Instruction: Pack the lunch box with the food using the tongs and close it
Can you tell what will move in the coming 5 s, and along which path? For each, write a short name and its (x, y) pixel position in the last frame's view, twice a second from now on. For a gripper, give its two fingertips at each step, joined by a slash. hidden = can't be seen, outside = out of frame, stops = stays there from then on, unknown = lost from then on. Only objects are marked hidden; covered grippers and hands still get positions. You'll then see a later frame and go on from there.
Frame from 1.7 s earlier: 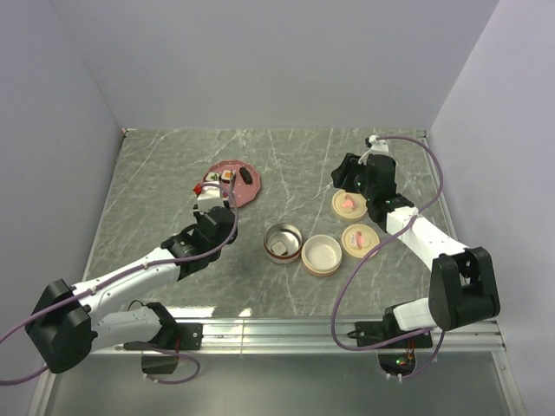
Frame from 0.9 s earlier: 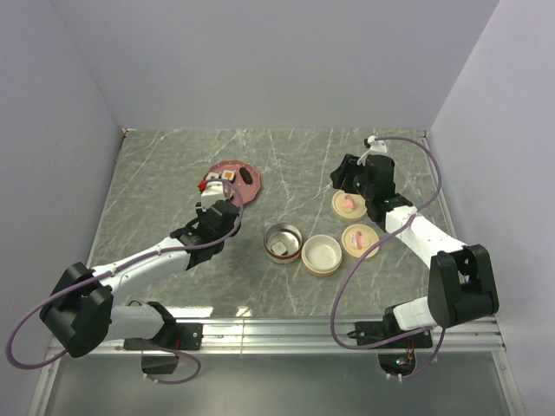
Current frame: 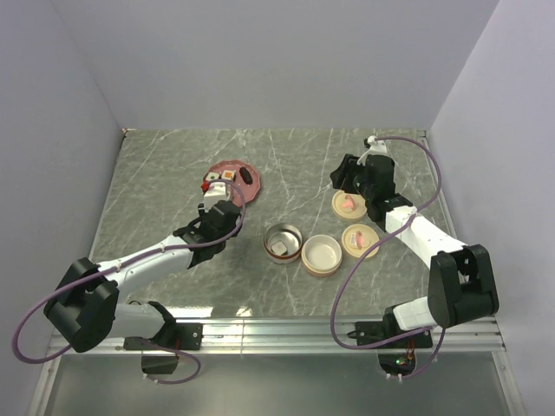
metal tongs: (221, 223) (221, 223) (220, 223) (220, 223) (223, 222) (230, 222) (249, 226) (274, 241) (293, 252) (295, 262) (298, 269)
sushi roll with red centre: (225, 194) (225, 194) (225, 194) (225, 194) (229, 194) (238, 194) (262, 200) (294, 218) (316, 232) (318, 243) (319, 252)
robot's left gripper: (216, 223)/(229, 222) (216, 222)/(229, 221) (214, 224)/(227, 222) (214, 226)/(228, 224) (216, 226)/(226, 225) (216, 218)/(225, 217) (243, 232)/(253, 233) (265, 246)/(275, 250) (279, 260)/(287, 265) (282, 268)/(291, 274) (282, 271)/(291, 278)
robot's right gripper: (332, 174)/(345, 176) (332, 174)/(345, 176) (332, 175)/(345, 177) (332, 175)/(345, 177) (332, 175)/(345, 177) (332, 175)/(345, 177) (339, 174)/(352, 176) (344, 171)/(357, 175) stops

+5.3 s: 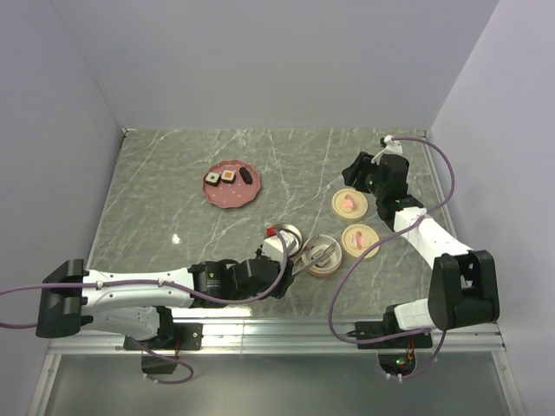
metal tongs: (299, 270) (298, 262) (272, 233) (247, 205) (240, 195) (243, 200) (243, 201) (241, 199) (240, 197) (248, 204) (260, 230)
dark oblong food piece: (246, 175) (246, 175) (246, 175) (246, 175) (246, 175) (246, 175) (246, 175) (247, 175) (250, 173) (262, 181) (279, 207)
robot's left gripper: (282, 271)/(293, 279) (282, 263)/(294, 271) (256, 221)/(269, 223) (239, 209)/(252, 208) (231, 203)/(243, 202) (237, 204)/(249, 203) (236, 204)/(247, 202) (238, 204)/(245, 203) (240, 196)/(246, 195) (241, 209)/(248, 210) (253, 234)/(260, 235)

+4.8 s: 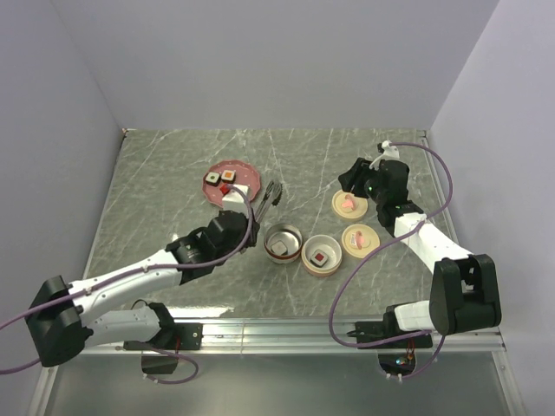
metal tongs: (258, 218) (264, 248) (261, 252) (259, 255) (258, 257) (256, 238) (235, 205) (224, 196) stops
dark oblong food piece: (276, 194) (284, 226) (281, 229) (277, 232) (274, 234) stops
robot's left gripper: (251, 224)/(258, 225) (256, 256)/(262, 257) (250, 267)/(257, 269) (249, 266)/(257, 268) (248, 265)/(259, 268) (248, 251)/(261, 254) (226, 214)/(238, 213) (218, 205)/(229, 204) stops

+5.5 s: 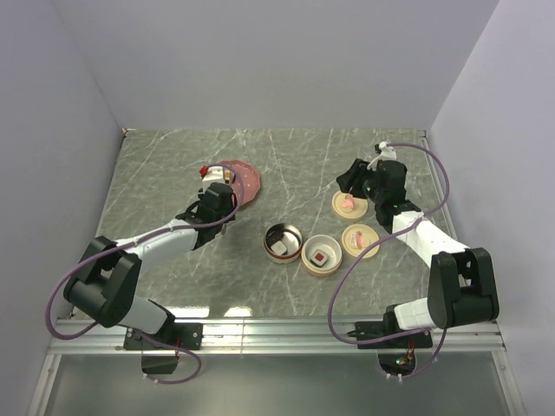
metal tongs: (227, 201) (229, 199) (230, 203) (230, 201) (235, 196) (263, 220) (290, 250) (297, 265) (298, 271) stops
sushi roll with orange centre: (228, 176) (232, 176) (232, 177) (233, 175) (244, 172) (283, 194) (318, 227) (324, 241) (324, 246) stops
robot's left gripper: (218, 209)/(229, 207) (222, 206)/(233, 205) (223, 212)/(234, 211) (225, 211)/(233, 210) (225, 200)/(233, 200) (254, 227)/(262, 229) (281, 258)/(288, 263) (285, 271)/(292, 276) (287, 277)/(294, 282) (289, 275)/(296, 280) (287, 270)/(299, 278)

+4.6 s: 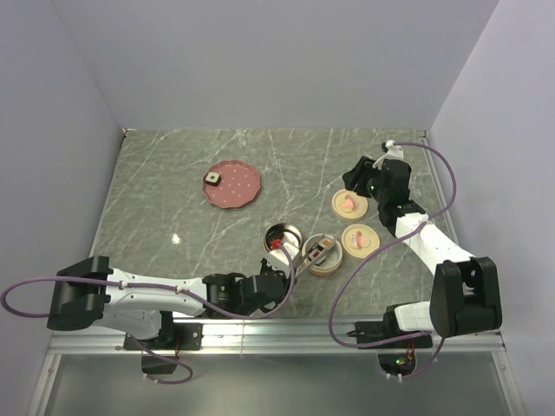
metal tongs: (299, 271) (299, 276) (300, 278) (300, 278) (300, 278) (300, 278) (300, 278) (294, 275) (261, 238) (225, 196) (222, 196)
robot's left gripper: (289, 274)/(296, 279) (286, 269)/(299, 277) (281, 257)/(295, 265) (272, 273)/(288, 285) (272, 276)/(292, 296) (274, 286)/(294, 308) (277, 286)/(297, 308) (281, 288)/(288, 294) (273, 258)/(282, 263) (221, 194)/(232, 193) (215, 192)/(227, 190)

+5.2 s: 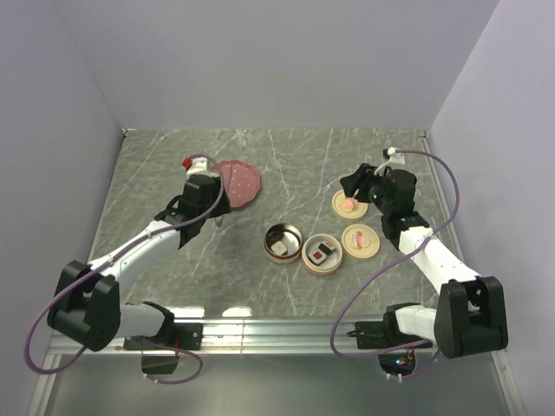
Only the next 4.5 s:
metal tongs: (220, 196) (234, 214) (243, 226) (243, 226) (244, 226) (226, 210) (220, 204) (215, 197) stops
robot's left gripper: (213, 203)/(229, 200) (209, 215)/(224, 211) (225, 249)/(247, 249) (231, 243)/(253, 243) (236, 242)/(247, 241) (229, 220)/(236, 219) (223, 200)/(230, 198) (210, 205)/(218, 203) (209, 213)/(220, 210) (208, 215)/(220, 211)

